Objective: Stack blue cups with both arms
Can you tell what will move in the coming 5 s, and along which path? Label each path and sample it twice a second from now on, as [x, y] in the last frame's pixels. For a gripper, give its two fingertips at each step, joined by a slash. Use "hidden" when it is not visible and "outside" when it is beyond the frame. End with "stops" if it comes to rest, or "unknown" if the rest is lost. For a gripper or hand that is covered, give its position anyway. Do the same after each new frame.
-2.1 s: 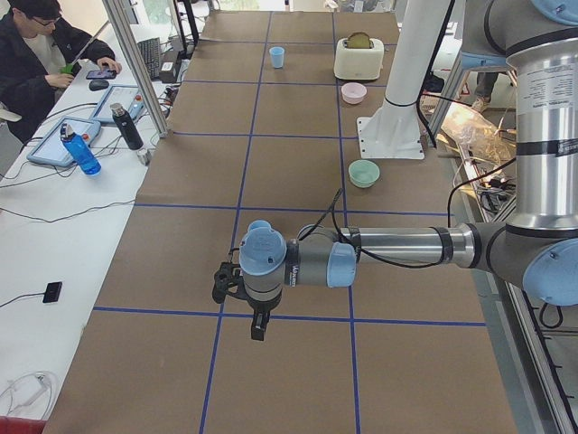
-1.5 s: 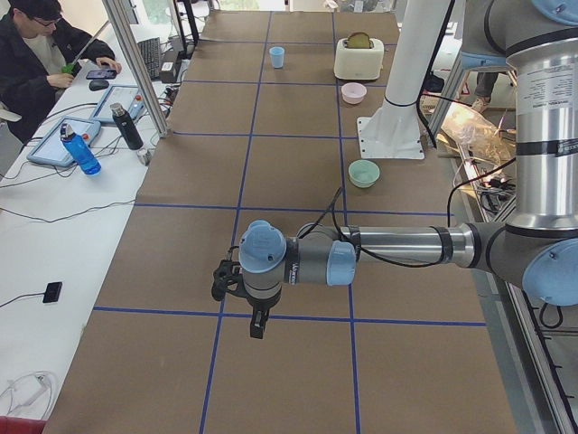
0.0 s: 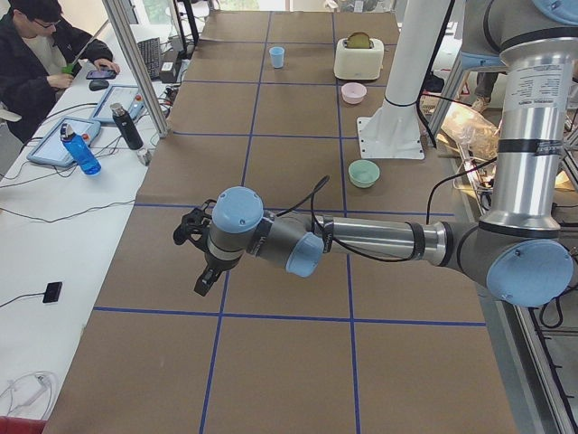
light blue cup: hidden [260, 237] [260, 237] [261, 235] [263, 227] [261, 195] [266, 162] [282, 131] [287, 124] stops
robot's left gripper: [205, 287]/[225, 260] [218, 256]/[235, 232] [239, 249]/[251, 227] [249, 246]/[258, 232] [254, 232]/[255, 231] [251, 197]/[252, 196] [266, 152]/[266, 152] [284, 127]/[284, 126] [286, 128]/[286, 128] [285, 130]/[285, 130] [281, 133]/[284, 121]
robot's right gripper: outside [266, 9]/outside stops

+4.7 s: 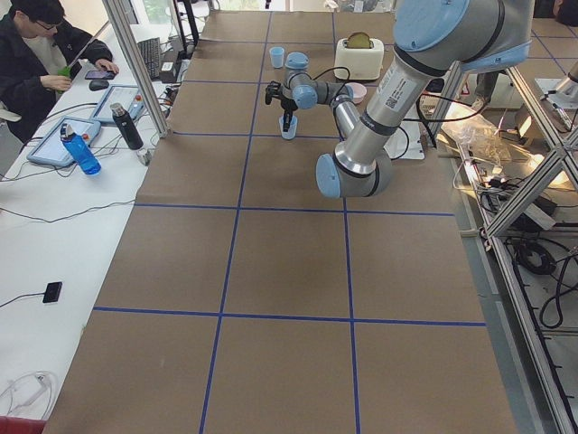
light blue cup: [277, 57] [277, 57] [277, 57] [277, 57] [277, 57] [277, 57] [277, 57] [277, 57] [275, 55] [268, 50] [262, 55]
robot's left gripper: [285, 132]/[286, 128] [274, 133]/[279, 119] [247, 157]/[257, 140] [206, 237]/[224, 215] [198, 333]/[222, 302] [206, 349]/[228, 315] stops
robot's right gripper: [267, 11]/[266, 2] [266, 11]/[265, 2] [267, 11]/[264, 4] [269, 22]/[264, 16] [273, 36]/[269, 29] [277, 47]/[272, 40] [276, 52]/[271, 45] [275, 51]/[273, 49] [274, 49]/[274, 49] [265, 40]/[265, 40] [257, 50]/[257, 50]

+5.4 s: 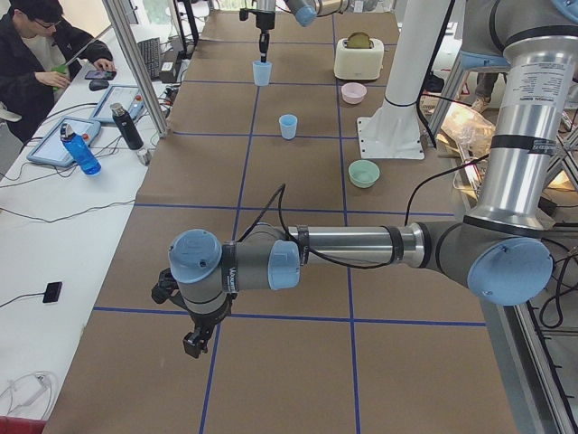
light blue cup: [262, 73] [281, 97] [288, 108] [289, 112] [290, 115] [289, 118] [288, 122] stops
robot's left gripper: [204, 349]/[226, 315] [205, 350]/[227, 316] [205, 351]/[227, 317] [206, 351]/[227, 317] [208, 352]/[229, 318] [208, 352]/[229, 318] [211, 355]/[231, 320] [225, 346]/[237, 309] [235, 329]/[245, 293] [246, 312]/[257, 280] [253, 315]/[264, 283]
robot's right gripper: [266, 68]/[266, 68] [285, 90]/[285, 90] [290, 99]/[290, 98] [292, 102]/[292, 102] [291, 107]/[291, 106] [290, 108]/[290, 107] [281, 106]/[282, 98] [256, 77]/[258, 67] [239, 38]/[239, 29] [254, 15]/[252, 6] [280, 9]/[280, 1]

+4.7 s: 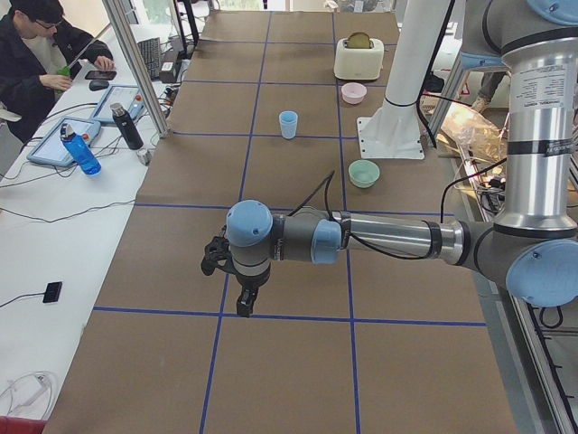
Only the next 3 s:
robot's left gripper: [248, 311]/[260, 279] [255, 319]/[265, 287] [261, 331]/[270, 298] [262, 333]/[271, 299] stops
robot's right gripper: [266, 11]/[265, 3] [285, 10]/[284, 2] stops

